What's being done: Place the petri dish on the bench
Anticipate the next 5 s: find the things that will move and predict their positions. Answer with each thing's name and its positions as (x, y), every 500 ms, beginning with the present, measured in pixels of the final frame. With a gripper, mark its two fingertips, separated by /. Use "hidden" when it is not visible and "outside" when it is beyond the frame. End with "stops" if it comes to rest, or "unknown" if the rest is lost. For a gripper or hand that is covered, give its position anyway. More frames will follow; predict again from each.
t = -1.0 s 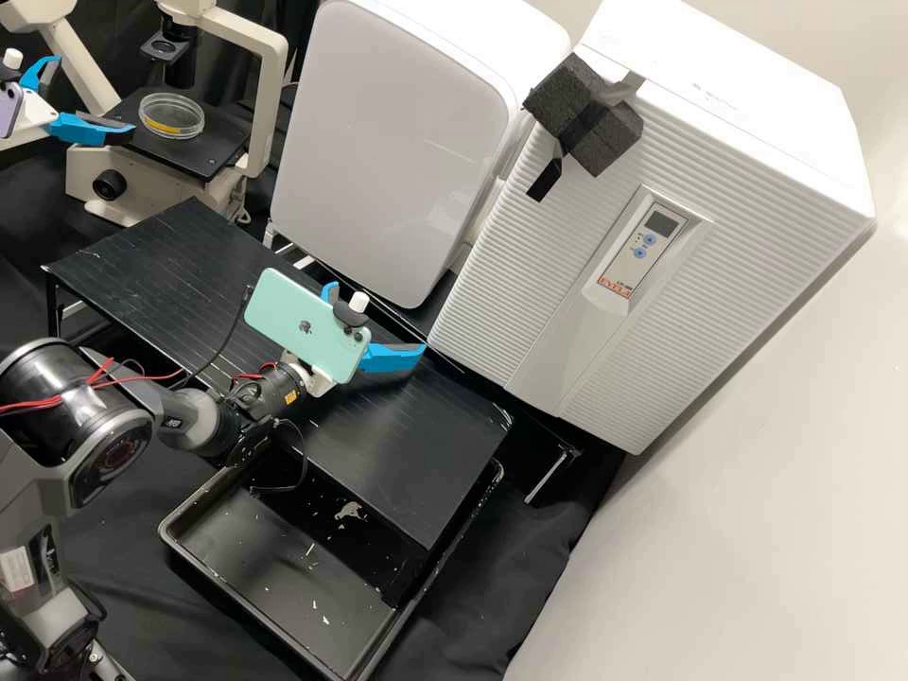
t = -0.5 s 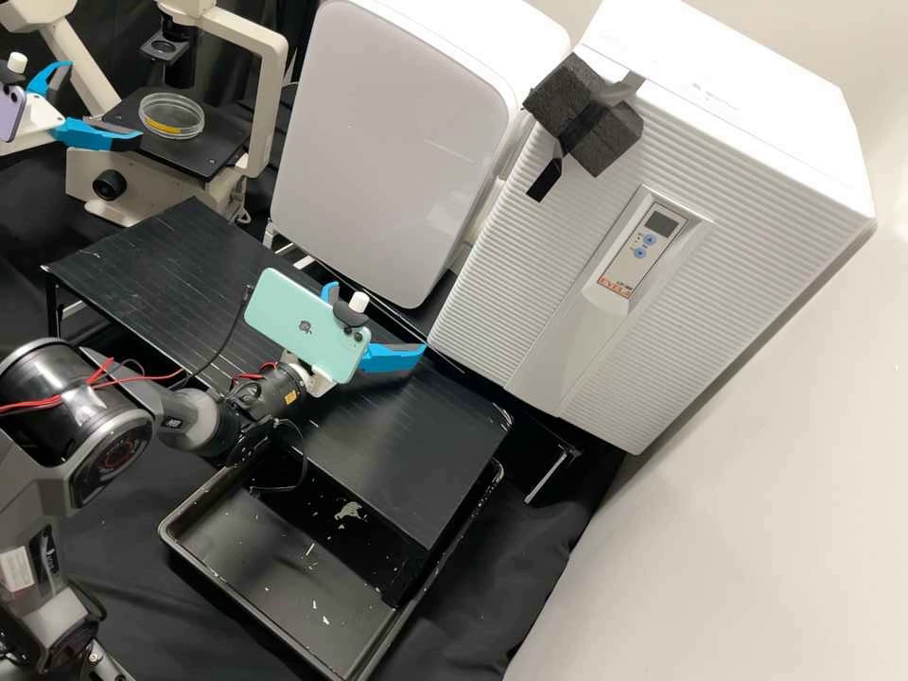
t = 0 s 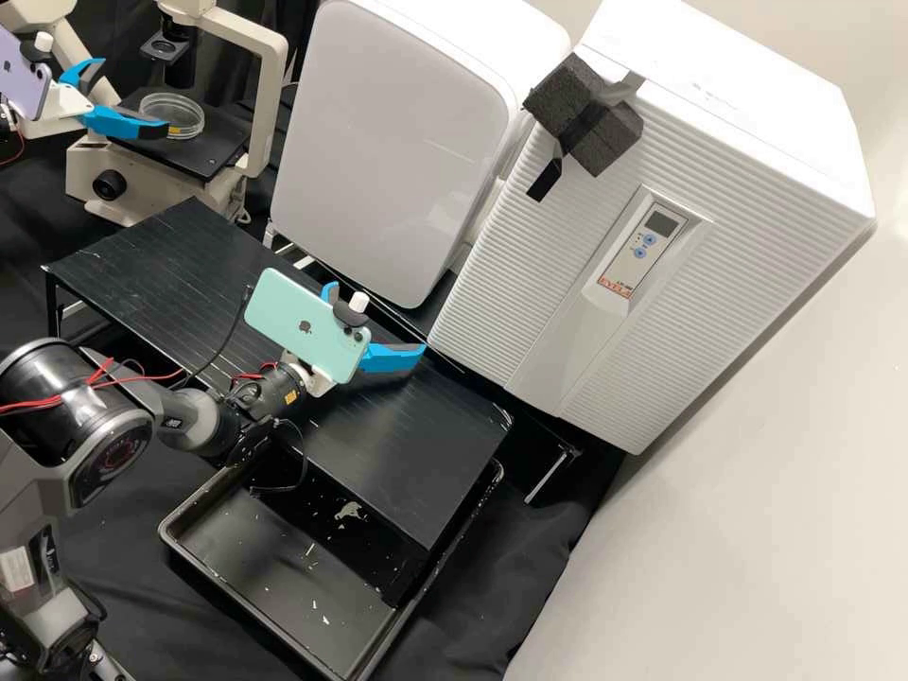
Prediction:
clear petri dish: (172, 115) (172, 115) (172, 115) (171, 114) (168, 107) (165, 101) (170, 111) (177, 125) (194, 163) (218, 218) (239, 266)
left gripper: (169, 125)/(105, 60) (193, 138)/(133, 78) (198, 135)/(136, 77) (200, 132)/(138, 76) (194, 123)/(139, 76) (188, 114)/(140, 75) (191, 123)/(148, 84) (195, 138)/(158, 95) (206, 178)/(181, 130) (221, 237)/(212, 182) (236, 288)/(239, 228)

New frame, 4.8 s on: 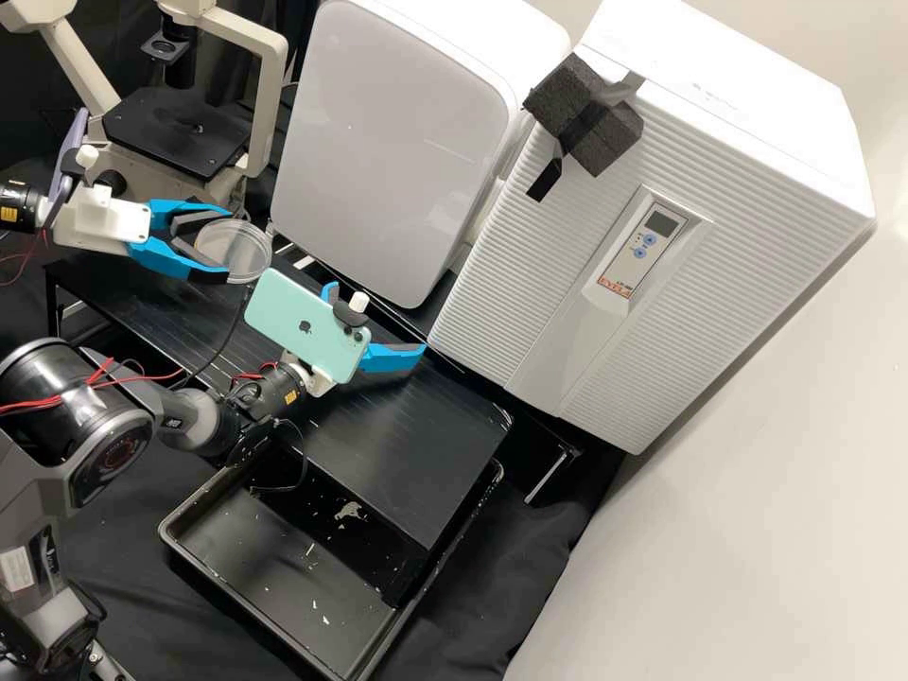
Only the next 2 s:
clear petri dish: (233, 251) (249, 287) (263, 316) stops
left gripper: (230, 272)/(231, 213) (245, 312)/(251, 251) (256, 344)/(266, 282) (249, 339)/(259, 269) (228, 311)/(236, 221)

